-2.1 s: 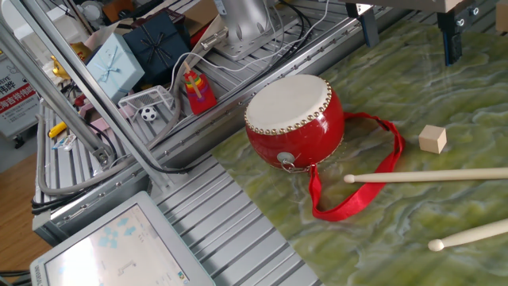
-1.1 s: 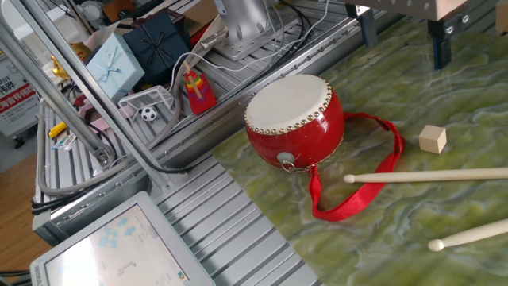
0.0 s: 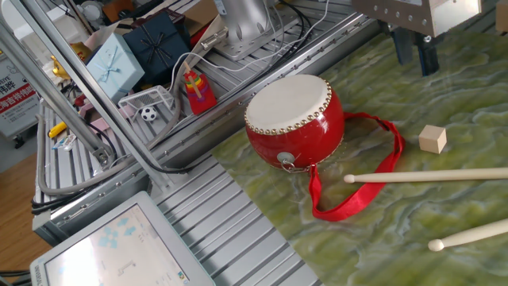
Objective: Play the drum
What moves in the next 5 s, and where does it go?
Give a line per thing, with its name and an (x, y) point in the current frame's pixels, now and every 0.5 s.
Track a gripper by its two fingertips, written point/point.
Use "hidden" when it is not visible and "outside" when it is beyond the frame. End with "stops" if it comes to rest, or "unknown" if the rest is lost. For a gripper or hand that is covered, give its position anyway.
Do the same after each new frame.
robot gripper: (406, 63)/(428, 75) (418, 78)/(423, 79) (429, 92)/(435, 94) (444, 104)/(449, 106) (455, 105)/(461, 108) (455, 108)/(461, 109) (453, 109)/(458, 111) (437, 105)/(440, 108) (428, 97)/(431, 100) (423, 91)/(429, 92) (411, 85)/(420, 85)

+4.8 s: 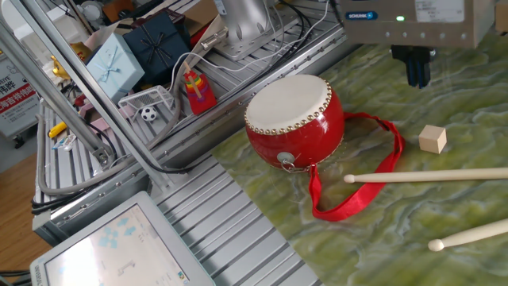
robot gripper: (414, 86)/(423, 87) (405, 83)/(414, 83) (400, 86)/(411, 85) (395, 82)/(413, 79) (391, 94)/(400, 91) (401, 87)/(411, 84) (426, 87)/(436, 87) (427, 90)/(434, 92) (424, 88)/(428, 90) (429, 81)/(431, 83) (435, 76)/(437, 79)

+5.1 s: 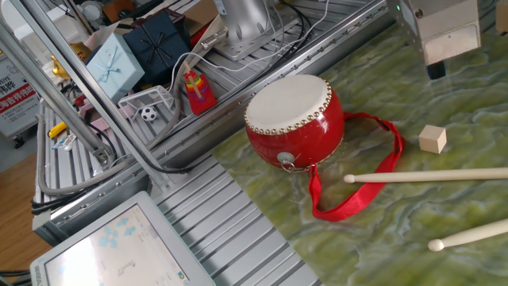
robot gripper: (436, 75)/(438, 78) (419, 83)/(423, 84) (410, 91)/(414, 94) (406, 99)/(410, 102) (402, 138)/(404, 142) (402, 153)/(404, 157) (382, 163)/(386, 166) (387, 165)/(390, 168) (404, 160)/(406, 164) (432, 150)/(435, 154) (470, 155)/(472, 159)

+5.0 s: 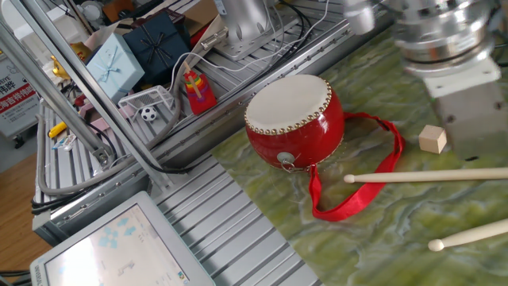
robot gripper: (470, 155)/(472, 159) (467, 161)/(470, 164) (463, 172)/(468, 176) (464, 176)/(469, 180) (464, 172)/(468, 175) (467, 168)/(471, 172) (458, 169)/(464, 172) (448, 171)/(456, 176) (435, 175)/(447, 184) (443, 167)/(452, 175) (456, 161)/(462, 166)

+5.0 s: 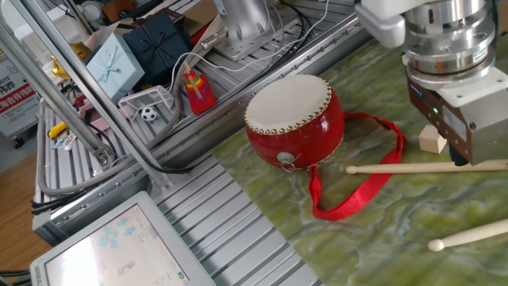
robot gripper: (456, 161)/(462, 166) (453, 162)/(463, 173) (464, 159)/(470, 170) (471, 155)/(476, 167) (475, 160)/(482, 173) (484, 160)/(491, 172) (484, 160)/(490, 168) (470, 164)/(477, 175) (461, 164)/(466, 174) (459, 163)/(463, 172) (456, 164)/(460, 173)

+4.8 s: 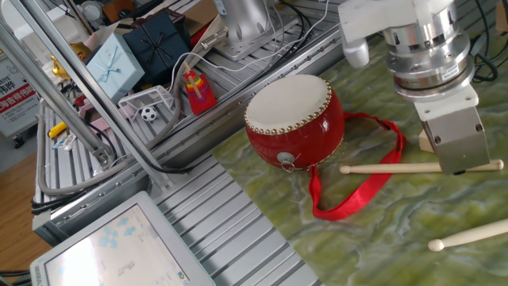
wooden drumstick: (422, 168) (422, 168) (421, 171) (421, 174) (421, 174) (423, 174) (426, 173) (429, 173) (429, 174) (429, 178) (429, 181)
robot gripper: (456, 165)/(460, 174) (456, 162)/(460, 171) (453, 166)/(457, 174) (451, 168)/(454, 177) (452, 169)/(456, 178) (454, 169)/(458, 178) (459, 167)/(463, 176) (463, 167)/(467, 176) (464, 168)/(468, 176) (464, 171)/(468, 180) (464, 174)/(468, 182)

